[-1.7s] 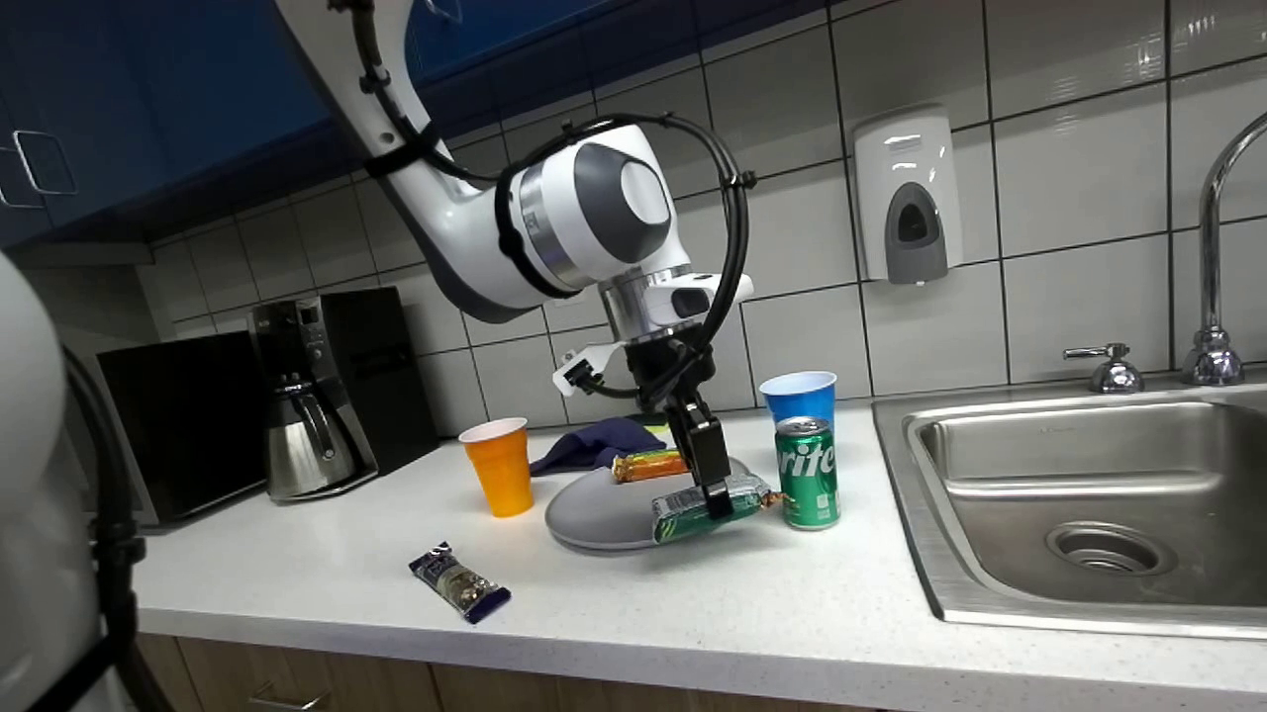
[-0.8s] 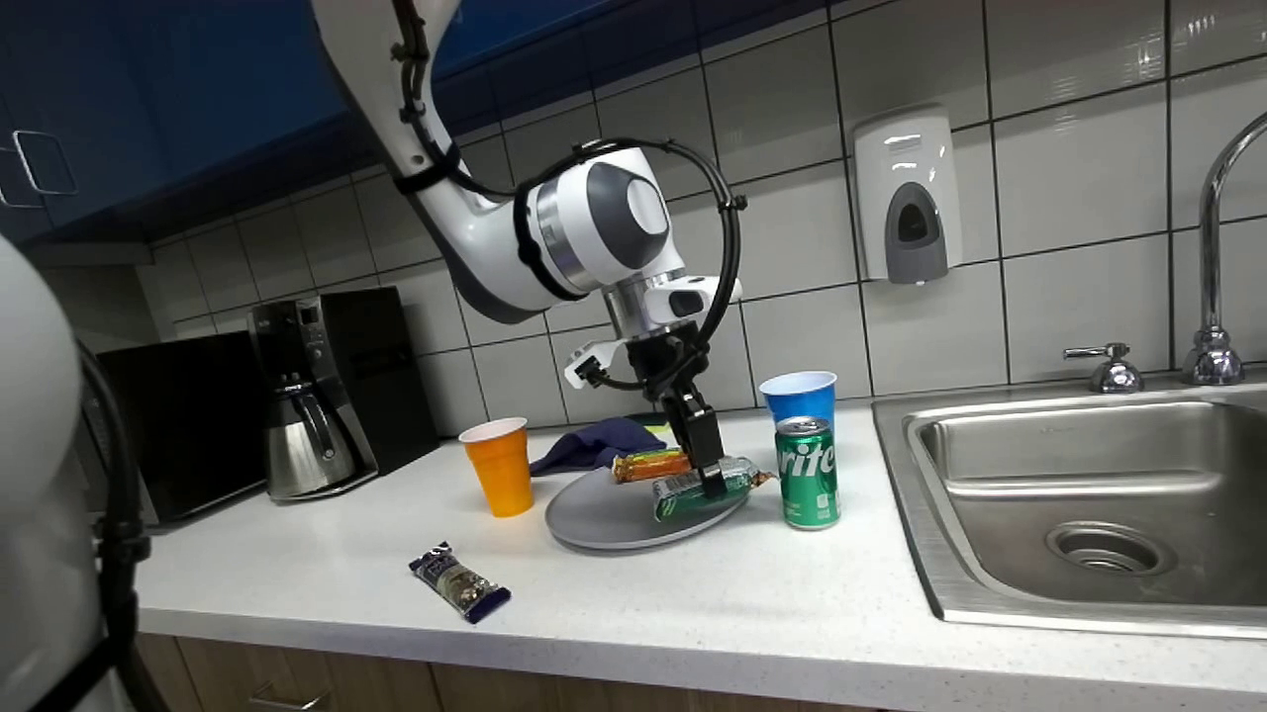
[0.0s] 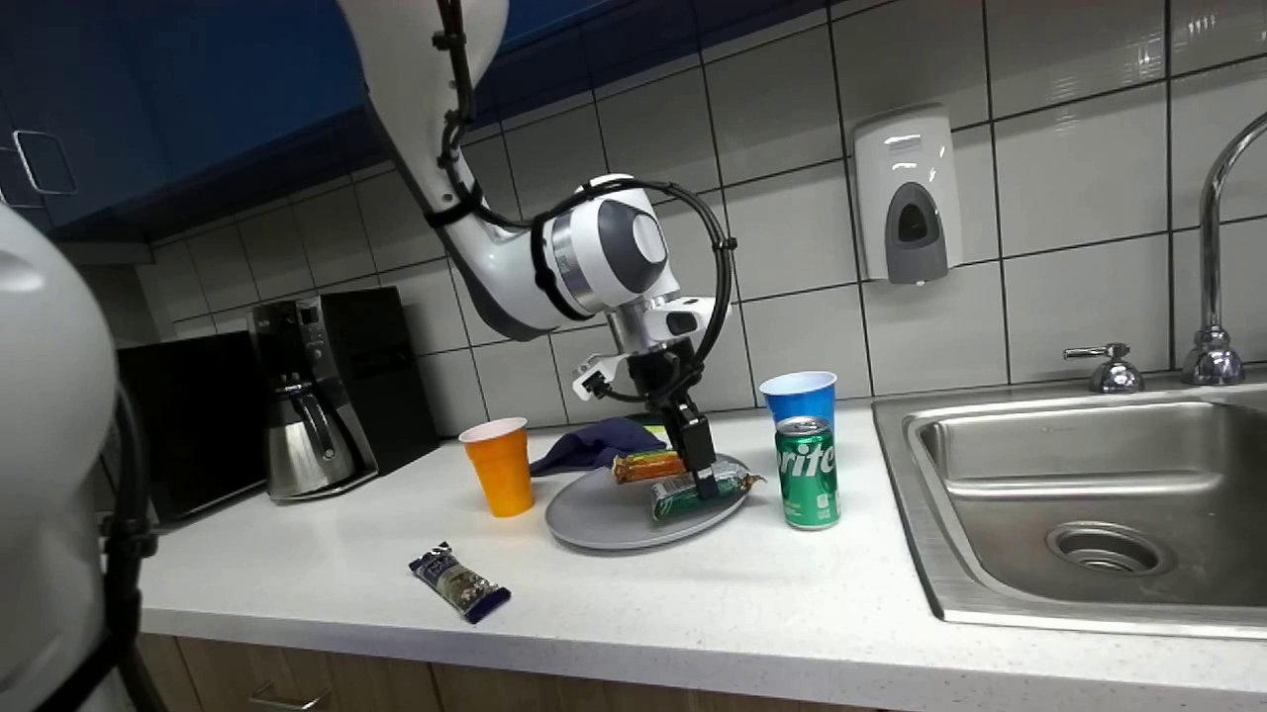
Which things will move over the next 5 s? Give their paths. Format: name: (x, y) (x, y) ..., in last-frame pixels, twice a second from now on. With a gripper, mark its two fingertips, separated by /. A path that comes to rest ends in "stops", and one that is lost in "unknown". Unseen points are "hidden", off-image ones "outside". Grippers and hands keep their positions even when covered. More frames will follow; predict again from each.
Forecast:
gripper: (710, 496)/(699, 487) (709, 489)/(691, 471) (688, 468)/(667, 447) (655, 470)/(632, 449) (655, 471)/(632, 450) (644, 473)/(625, 451) (621, 483)/(612, 458) (583, 487)/(586, 459) (534, 503)/(553, 476) (481, 517)/(517, 489) (431, 538)/(479, 508)

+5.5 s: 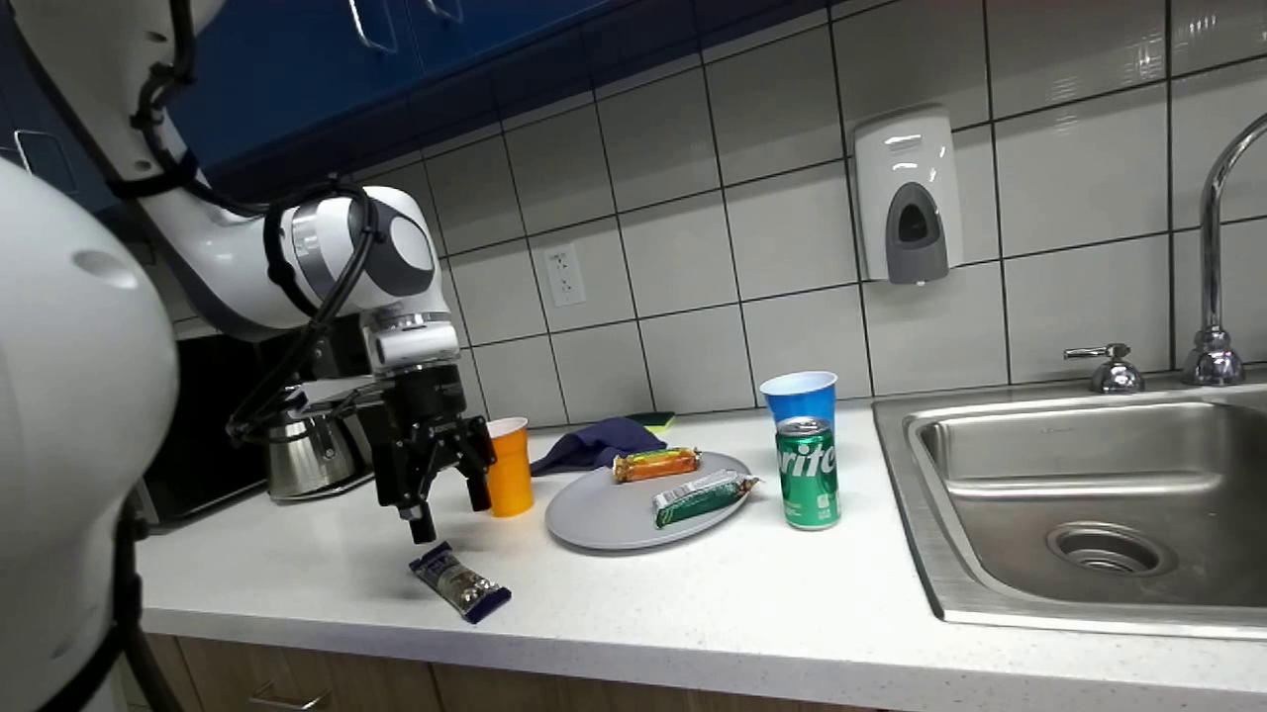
dark blue nut bar: (459, 583) (459, 583) (459, 583) (459, 583) (459, 583) (459, 583) (457, 584) (452, 584) (451, 566) (482, 537) (533, 507)
gripper: (431, 538)/(479, 509) (413, 548)/(467, 517) (395, 560)/(458, 526) (410, 571)/(475, 536) (415, 580)/(480, 545) (416, 584)/(479, 551) (434, 586)/(461, 571) (433, 584)/(455, 572) (430, 566)/(452, 554) (456, 536)/(477, 525) (516, 507)/(536, 496)

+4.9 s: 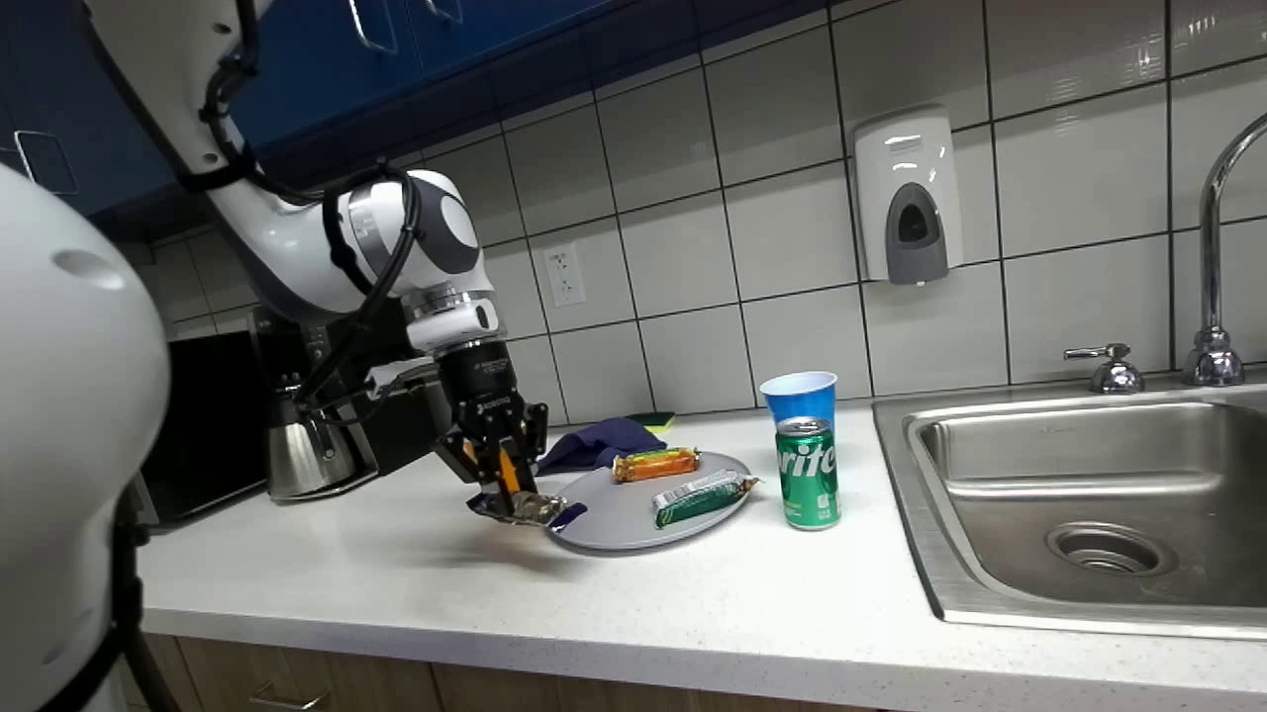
dark blue nut bar: (527, 510) (570, 489) (606, 500) (613, 504) (610, 518) stops
gripper: (509, 511)/(529, 500) (553, 490)/(572, 480) (588, 500)/(606, 490) (597, 503)/(614, 493) (585, 511)/(608, 497) (554, 507)/(599, 482) (548, 485)/(587, 466) (540, 463)/(563, 447) (540, 450)/(542, 440) (534, 439)/(511, 432) (527, 437)/(489, 429)

